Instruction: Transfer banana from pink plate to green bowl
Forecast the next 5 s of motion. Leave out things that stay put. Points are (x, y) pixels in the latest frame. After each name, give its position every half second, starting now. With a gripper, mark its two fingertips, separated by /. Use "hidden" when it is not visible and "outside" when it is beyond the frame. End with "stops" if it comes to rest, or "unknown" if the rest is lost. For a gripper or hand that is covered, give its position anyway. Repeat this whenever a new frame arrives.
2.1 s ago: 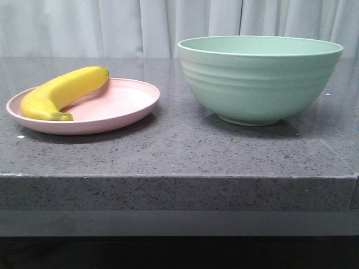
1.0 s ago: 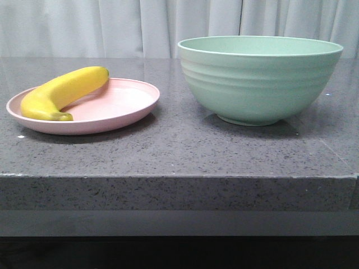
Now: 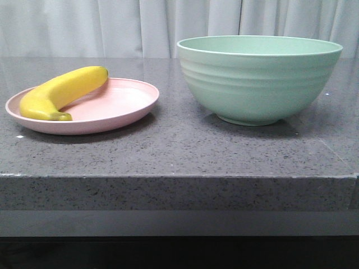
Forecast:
yellow banana: (63, 91) (63, 91) (63, 91) (63, 91) (63, 91) (59, 92) (70, 52) (82, 14) (125, 1) (169, 1) (169, 1)
left gripper: outside outside outside (40, 53)/(0, 49) (74, 97)/(15, 94) (80, 112)/(21, 104) (85, 65)/(34, 61) (90, 21)/(47, 20) outside outside outside

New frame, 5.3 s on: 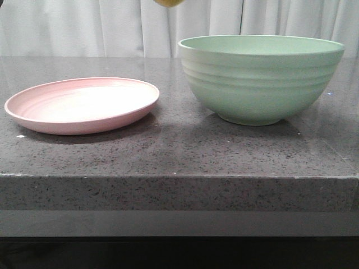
yellow banana: (169, 1) (184, 2) (191, 5) (213, 4) (227, 28) (235, 53) (231, 58) stops

